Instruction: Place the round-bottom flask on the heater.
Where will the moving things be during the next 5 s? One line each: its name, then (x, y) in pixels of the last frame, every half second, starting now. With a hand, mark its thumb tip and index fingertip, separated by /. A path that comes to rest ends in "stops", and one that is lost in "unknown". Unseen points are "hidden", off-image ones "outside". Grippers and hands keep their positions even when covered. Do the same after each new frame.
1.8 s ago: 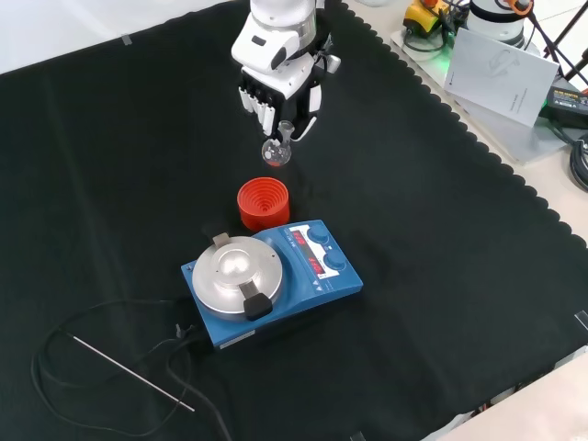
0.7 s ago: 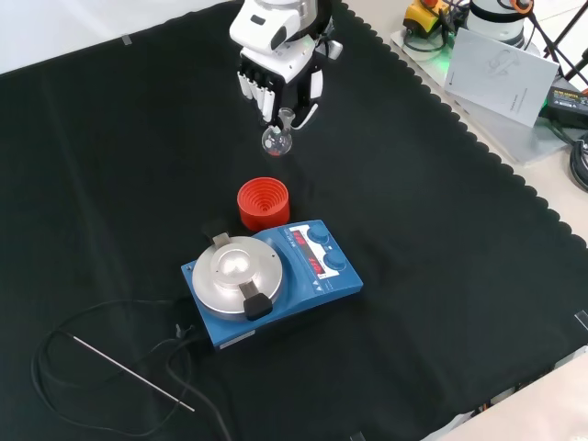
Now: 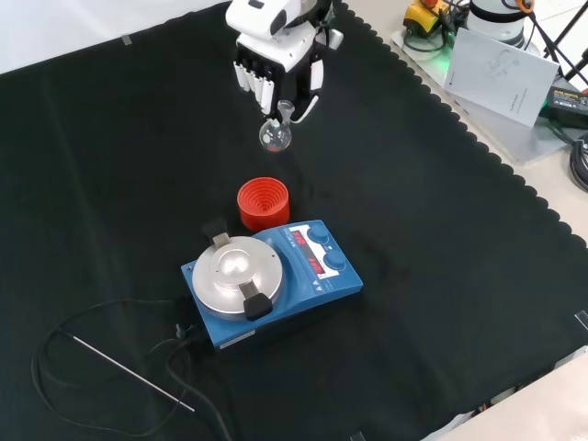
round-bottom glass flask: (277, 130) (275, 130) (274, 136) (267, 137) (268, 141) (272, 156) (276, 171) (276, 183) (270, 198) (260, 215) (258, 224)
white and black robot hand: (293, 120)/(277, 123) (291, 120)/(275, 124) (291, 126)/(273, 129) (284, 126)/(265, 130) (285, 130)/(266, 134) (288, 144)/(270, 149) (291, 159)/(273, 164) (291, 170)/(273, 177) (286, 184)/(268, 192) (276, 201)/(257, 210) (272, 211)/(254, 220)

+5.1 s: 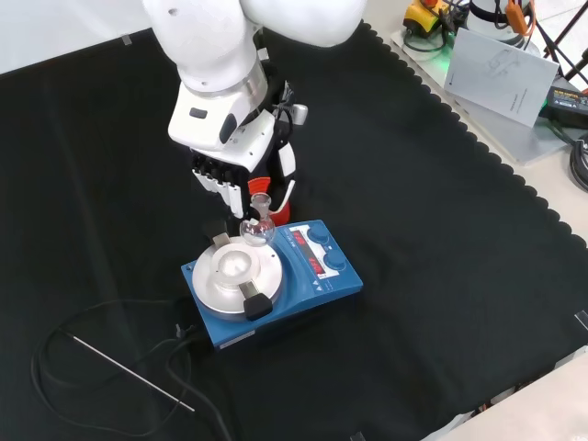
round-bottom glass flask: (258, 224) (253, 230) (245, 243) (242, 252) (235, 252) (233, 249) (235, 253) stops
white and black robot hand: (272, 211)/(254, 220) (267, 218)/(250, 226) (259, 230)/(241, 240) (255, 239)/(237, 249) (249, 240)/(231, 250) (247, 236)/(229, 246) (249, 241)/(232, 250) (252, 245)/(235, 255) (250, 244)/(232, 253) (254, 243)/(221, 259) (260, 242)/(213, 258)

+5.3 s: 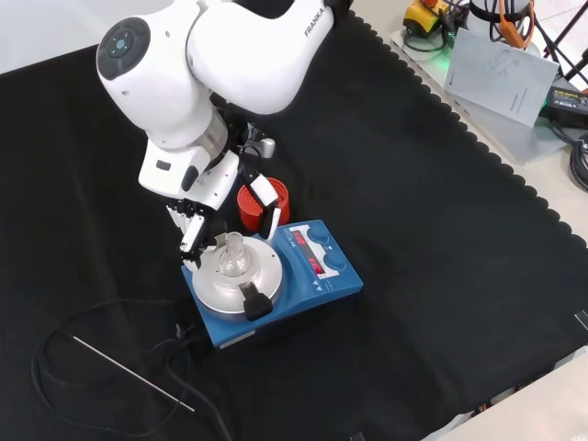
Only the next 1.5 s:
white and black robot hand: (265, 240)/(212, 247) (273, 226)/(220, 236) (274, 213)/(220, 223) (277, 196)/(221, 205)

